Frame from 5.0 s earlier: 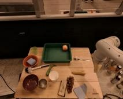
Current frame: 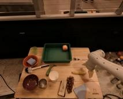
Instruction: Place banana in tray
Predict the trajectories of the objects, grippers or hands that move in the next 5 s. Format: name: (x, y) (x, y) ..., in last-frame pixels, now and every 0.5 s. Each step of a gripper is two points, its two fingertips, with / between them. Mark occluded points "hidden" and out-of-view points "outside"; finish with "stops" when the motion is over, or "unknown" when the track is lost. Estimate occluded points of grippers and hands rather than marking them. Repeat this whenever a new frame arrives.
robot's right gripper: (89, 78)/(83, 67) (89, 78)/(82, 67) (89, 78)/(82, 67) (90, 78)/(82, 67) (90, 78)/(82, 67) (90, 77)/(82, 67) (91, 77)/(83, 67) (91, 77)/(82, 67) (89, 77)/(81, 67) (86, 78)/(78, 68) (83, 77)/(78, 71)

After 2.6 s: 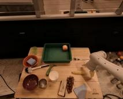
yellow banana: (79, 73) (79, 73) (79, 73) (79, 73) (79, 73) (78, 73) (77, 71) (76, 69) (74, 68) (73, 66) (72, 64)
robot's right gripper: (91, 77)/(82, 67) (91, 77)/(83, 67) (90, 77)/(82, 67) (88, 77)/(81, 67) (85, 78)/(78, 68) (82, 76)/(78, 71) (82, 73)/(82, 72) (83, 71)/(83, 70) (82, 66)/(81, 66) (80, 63)/(80, 62) (77, 60)/(76, 60)

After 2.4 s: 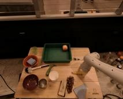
yellow banana: (79, 73) (77, 71) (76, 70) (75, 68) (73, 66) (72, 65) (71, 63) (69, 61) (68, 60) (66, 58) (65, 56)
robot's right gripper: (83, 77)/(78, 71) (82, 73)/(81, 72) (83, 71)/(83, 71) (82, 67)/(81, 66) (80, 64)/(80, 63) (78, 61)/(77, 60) (75, 59)/(74, 58) (71, 57)/(70, 57) (68, 57)/(68, 56) (67, 57)/(66, 56) (66, 57)/(65, 56)

